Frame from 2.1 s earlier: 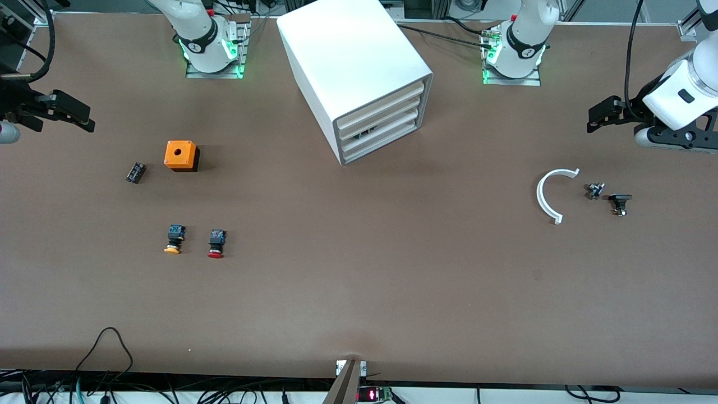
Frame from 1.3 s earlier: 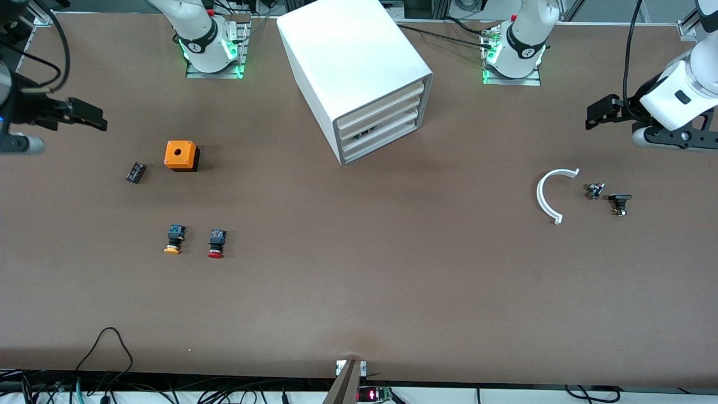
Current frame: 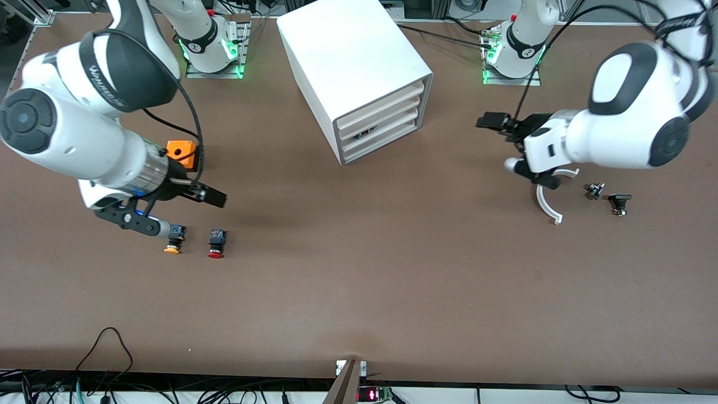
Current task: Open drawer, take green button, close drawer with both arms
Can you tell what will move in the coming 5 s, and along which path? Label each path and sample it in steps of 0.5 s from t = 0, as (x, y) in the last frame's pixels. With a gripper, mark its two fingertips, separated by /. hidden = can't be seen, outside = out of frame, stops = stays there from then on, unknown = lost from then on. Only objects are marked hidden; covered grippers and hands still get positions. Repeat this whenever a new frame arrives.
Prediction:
white drawer: (367, 109) (367, 109) (367, 109) (367, 109) (367, 109) (368, 110) (376, 125) (385, 140) (391, 151) (393, 156) (394, 157)
robot's left gripper: (479, 123)/(506, 137) (436, 149)/(455, 167) (405, 148)/(414, 166) (400, 136)/(403, 148) (389, 128)/(392, 137) (383, 122)/(384, 128) (386, 130)/(386, 132) (403, 162)/(404, 164) (412, 177)/(412, 179) (415, 185)/(419, 194) (432, 190)/(441, 202)
robot's right gripper: (186, 191)/(222, 203) (238, 187)/(269, 208) (277, 181)/(304, 207) (314, 176)/(337, 204) (330, 174)/(349, 204) (339, 176)/(355, 208) (351, 176)/(366, 208) (368, 174)/(385, 203) (383, 170)/(401, 195) (389, 168)/(408, 192) (393, 168)/(410, 190)

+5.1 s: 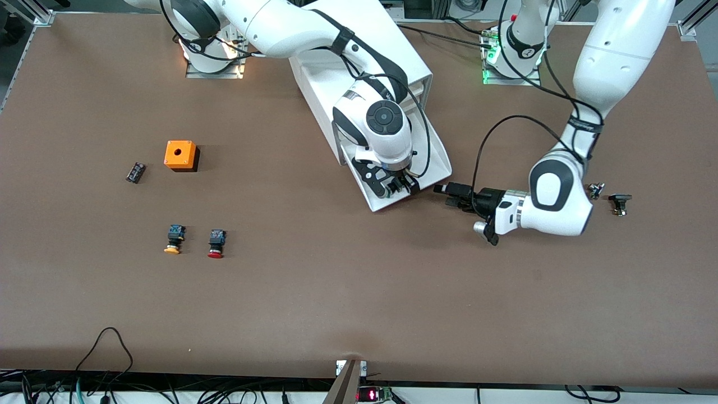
white drawer: (394, 157) (394, 157) (394, 157) (394, 157) (394, 157) (394, 157) (394, 157) (394, 157) (389, 150) (378, 129) (370, 114)
green button: (385, 187) (375, 194) (365, 201) (355, 207) (319, 228) (270, 243) (255, 248) stops
robot's left gripper: (434, 189)/(445, 201) (461, 191)/(483, 202) (506, 191)/(539, 204) (522, 200)/(558, 213) (494, 221)/(528, 219) (448, 223)/(475, 213) (421, 209)/(447, 197) (416, 206)/(442, 194) (403, 194)/(429, 183) (389, 175)/(415, 165) (382, 155)/(408, 146)
robot's right gripper: (393, 168)/(410, 189) (397, 175)/(405, 185) (392, 179)/(400, 189) (366, 189)/(377, 198) (318, 210)/(333, 215) (266, 226)/(280, 227) (247, 235)/(261, 235) (246, 236)/(259, 236) (240, 237)/(257, 238) (215, 247)/(246, 248) (162, 251)/(198, 251)

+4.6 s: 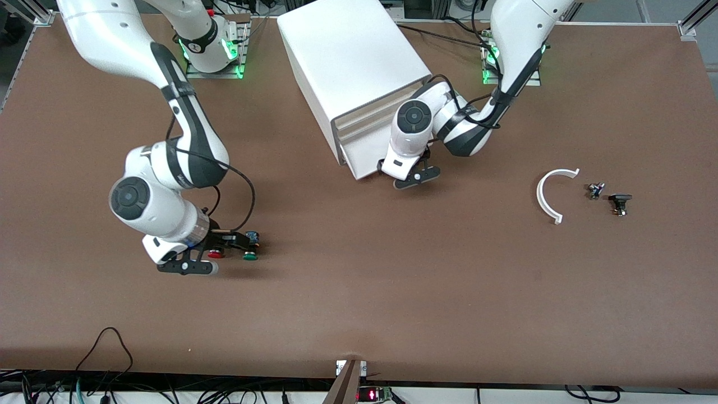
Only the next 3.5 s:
white drawer: (377, 127) (368, 112) stops
robot's left gripper: (388, 172)/(414, 163) (380, 153)/(407, 144) (375, 145)/(401, 135) (374, 141)/(401, 131) (379, 153)/(407, 145) (438, 181)/(471, 180) (499, 185)/(536, 194) (579, 173)/(625, 183)
robot's right gripper: (211, 247)/(243, 248) (156, 250)/(192, 249) (115, 218)/(155, 219) (76, 179)/(116, 182) (66, 139)/(110, 140) (71, 120)/(116, 121) (74, 112)/(119, 112) (63, 112)/(109, 111)

